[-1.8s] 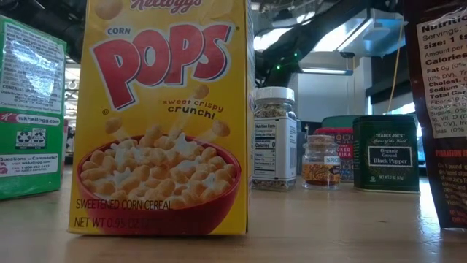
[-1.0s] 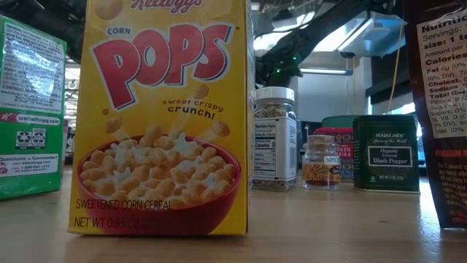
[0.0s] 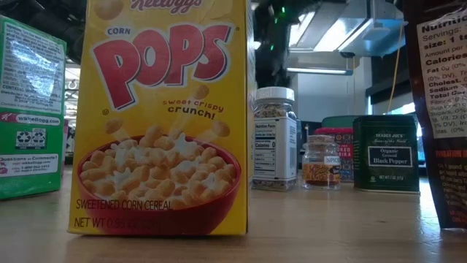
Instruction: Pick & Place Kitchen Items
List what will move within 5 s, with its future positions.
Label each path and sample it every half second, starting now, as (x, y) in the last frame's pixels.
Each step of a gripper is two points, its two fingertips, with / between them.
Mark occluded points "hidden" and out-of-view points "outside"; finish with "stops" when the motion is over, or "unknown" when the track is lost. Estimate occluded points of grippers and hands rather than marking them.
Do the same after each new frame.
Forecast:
robot's left gripper: (157, 94)/(153, 88) (155, 98)/(150, 92) (154, 99)/(150, 93) stops
robot's right gripper: (263, 109)/(271, 111) (305, 10)/(310, 34) outside outside outside outside outside outside outside outside (457, 19)/(462, 25)

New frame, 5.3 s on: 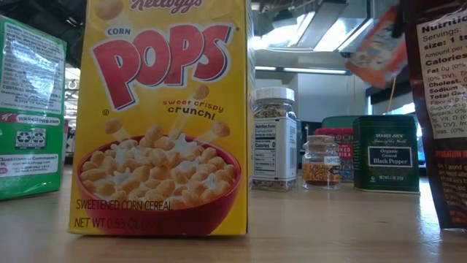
orange snack packet: (380, 48) (369, 54) (353, 83) (343, 108) (339, 118) (339, 126) hidden hidden hidden hidden hidden
robot's right gripper: (393, 36)/(396, 40) (368, 34)/(373, 37) (351, 85)/(357, 86) (332, 120)/(338, 121) (332, 121)/(338, 122) (332, 131)/(338, 132) (332, 135)/(339, 136) (329, 143)/(339, 144) (323, 141)/(339, 144) (315, 117)/(331, 120) (307, 55)/(321, 64)

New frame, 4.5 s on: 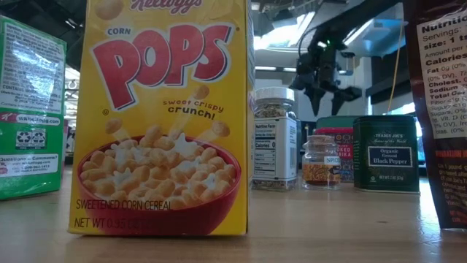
robot's left gripper: (150, 104)/(146, 98) (150, 104)/(146, 98) (149, 105)/(146, 98) (155, 97)/(152, 89) (157, 95)/(154, 87) (156, 96)/(154, 85) (155, 96)/(152, 84) (154, 95)/(151, 83) (151, 92)/(145, 78) stops
robot's right gripper: (315, 117)/(331, 120) (307, 55)/(321, 64) outside/(403, 9) outside outside outside outside outside outside outside outside

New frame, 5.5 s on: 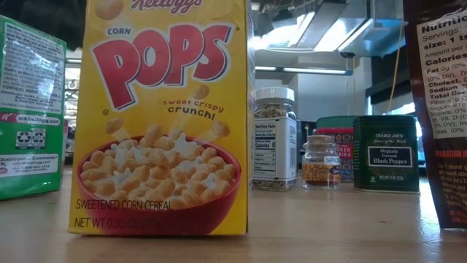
robot's left gripper: (160, 67)/(154, 45) outside outside outside outside outside outside outside outside outside outside

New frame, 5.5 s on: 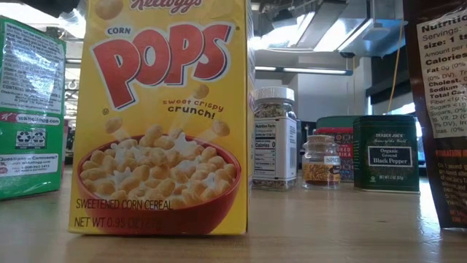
robot's left gripper: outside outside (173, 6)/(174, 2) (175, 64)/(178, 62) (181, 94)/(183, 93) (188, 108)/(191, 107) (189, 112)/(193, 111) (191, 130)/(196, 129) (191, 134)/(198, 133) (197, 103)/(202, 101) (200, 70)/(201, 63)
robot's right gripper: outside outside outside outside outside (284, 45)/(288, 32) (288, 56)/(292, 43) (291, 58)/(294, 45) (291, 58)/(294, 45) (292, 58)/(295, 45) (289, 46)/(293, 32)

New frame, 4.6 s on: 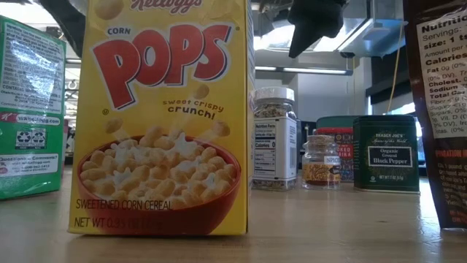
robot's left gripper: (198, 95)/(203, 92) (201, 63)/(201, 55) (203, 45)/(200, 35) (214, 23)/(203, 11) (253, 31)/(240, 20) (284, 54)/(269, 42) (256, 53)/(246, 46) (191, 48)/(179, 37) (180, 40)/(169, 29) (178, 52)/(169, 43) (176, 55)/(166, 44)
robot's right gripper: (291, 56)/(294, 43) (290, 44)/(294, 31) (292, 43)/(296, 30) (301, 43)/(303, 32) outside outside outside outside/(317, 2) (292, 36)/(295, 46) (279, 80)/(277, 89) (264, 89)/(268, 101)

